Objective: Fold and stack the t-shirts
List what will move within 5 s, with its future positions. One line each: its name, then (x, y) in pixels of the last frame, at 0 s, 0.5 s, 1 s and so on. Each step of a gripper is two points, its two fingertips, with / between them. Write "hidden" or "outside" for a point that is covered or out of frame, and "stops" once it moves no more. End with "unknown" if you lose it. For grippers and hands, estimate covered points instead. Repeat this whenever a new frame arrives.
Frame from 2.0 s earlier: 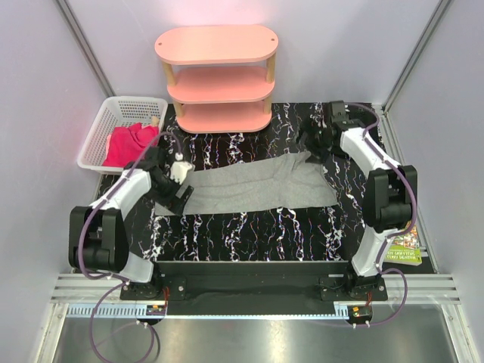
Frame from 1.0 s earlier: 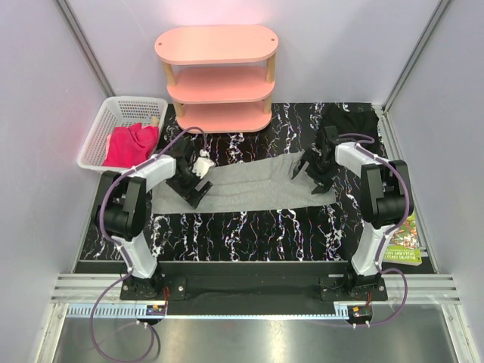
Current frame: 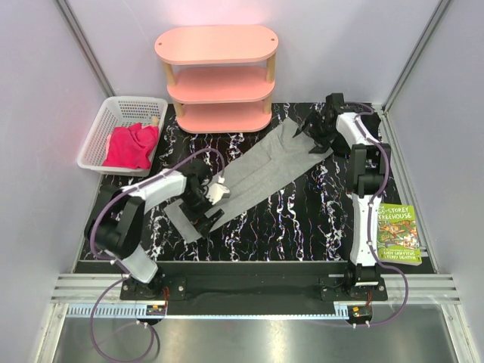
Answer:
grey t-shirt: (250, 178) (253, 176) (253, 176) (251, 181) (246, 193) (245, 196) (245, 196) (245, 196) (246, 194) (260, 185) (261, 184)
robot's left gripper: (194, 221)/(206, 237) (217, 217)/(225, 234) (209, 207)/(220, 222) (207, 221)/(218, 234) (211, 238)/(219, 253) (190, 171)/(203, 186) (176, 178)/(192, 191) (197, 208)/(209, 223) (200, 211)/(210, 229) (209, 213)/(219, 231) (189, 169)/(205, 187)
robot's right gripper: (295, 138)/(309, 152) (292, 128)/(306, 142) (292, 130)/(306, 144) (291, 130)/(306, 144) (291, 120)/(306, 134) (255, 170)/(279, 171) (261, 186)/(284, 186) (276, 158)/(296, 165) (274, 150)/(293, 159) (286, 137)/(303, 147) (270, 138)/(292, 142)

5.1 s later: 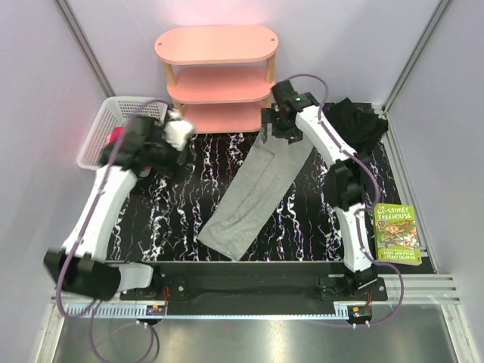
grey t-shirt: (261, 184) (261, 184) (261, 184) (261, 184) (261, 184) (261, 184) (261, 184) (261, 189) (261, 198) (265, 192) (266, 189)
robot's left gripper: (172, 159)/(192, 176) (137, 178)/(163, 187) (139, 181)/(164, 188) stops
robot's right gripper: (264, 142)/(287, 143) (239, 232)/(256, 213) (217, 244)/(232, 224) (214, 256)/(227, 237) (213, 254)/(225, 238) (216, 249)/(225, 239) (219, 246)/(220, 245) (227, 250)/(227, 250) (215, 262)/(215, 262) (239, 215)/(239, 215) (256, 198)/(256, 198)

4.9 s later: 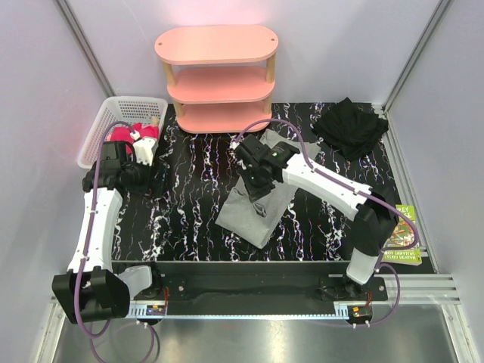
grey t-shirt: (266, 190) (268, 188) (268, 188) (268, 188) (268, 188) (268, 188) (267, 188) (264, 193) (247, 215) (249, 203) (251, 195)
robot's right gripper: (253, 200)/(253, 200) (264, 192)/(264, 192) (261, 182)/(275, 178) (251, 192)/(263, 184) (246, 235)/(256, 222) (242, 240)/(251, 227) (244, 228)/(248, 223) (239, 230)/(239, 230) (216, 256)/(216, 256) (240, 202)/(240, 202) (253, 184)/(253, 184)

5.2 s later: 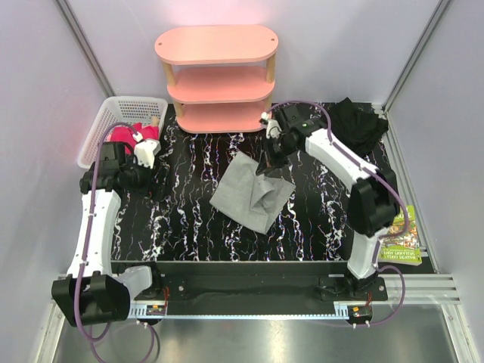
grey t-shirt: (252, 193) (254, 193) (256, 194) (256, 194) (257, 194) (262, 196) (262, 199) (262, 199) (261, 199) (258, 203) (250, 207)
robot's left gripper: (144, 184)/(168, 193) (144, 186)/(168, 195) (163, 190)/(185, 202) (162, 192)/(183, 203) (160, 191)/(182, 203) (158, 191)/(181, 203) (157, 191)/(180, 203) (156, 190)/(179, 203) (190, 190)/(207, 207) (230, 202)/(243, 217) (218, 197)/(231, 212)
robot's right gripper: (258, 174)/(258, 174) (254, 173)/(272, 179) (265, 146)/(286, 150) (247, 164)/(259, 177) (262, 193)/(277, 207) (249, 156)/(267, 166) (243, 192)/(259, 203) (270, 146)/(285, 157) (273, 162)/(287, 174) (273, 179)/(286, 192) (260, 203)/(276, 214)

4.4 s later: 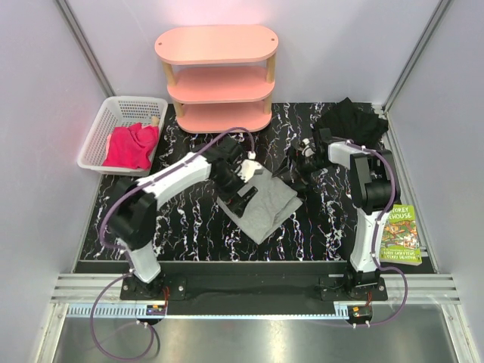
grey t-shirt: (259, 203) (251, 206) (243, 210) (241, 211) (250, 201) (308, 141) (307, 133) (319, 124) (334, 119) (361, 128) (366, 138)
robot's left gripper: (228, 200)/(241, 216) (220, 199)/(234, 213) (213, 198)/(225, 215) (212, 199)/(224, 216) (207, 193)/(220, 210) (170, 168)/(189, 185) (167, 181)/(185, 196) stops
robot's right gripper: (273, 177)/(286, 191) (260, 203)/(276, 214) (256, 192)/(271, 205) (257, 203)/(259, 205) (262, 199)/(262, 199) (316, 133)/(316, 133) (321, 124)/(321, 124) (329, 113)/(329, 113) (345, 105)/(345, 105) (372, 106)/(379, 116) (382, 110)/(399, 128)

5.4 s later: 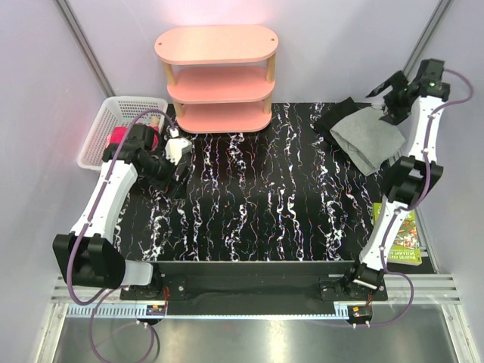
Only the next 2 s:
robot's left gripper: (168, 182)/(186, 196) (167, 183)/(186, 197) (157, 168)/(180, 182) (148, 171)/(174, 183) (148, 174)/(174, 184)
robot's right gripper: (367, 97)/(379, 118) (343, 134)/(354, 152) (294, 100)/(313, 111) (277, 168)/(299, 169) (279, 163)/(301, 164)

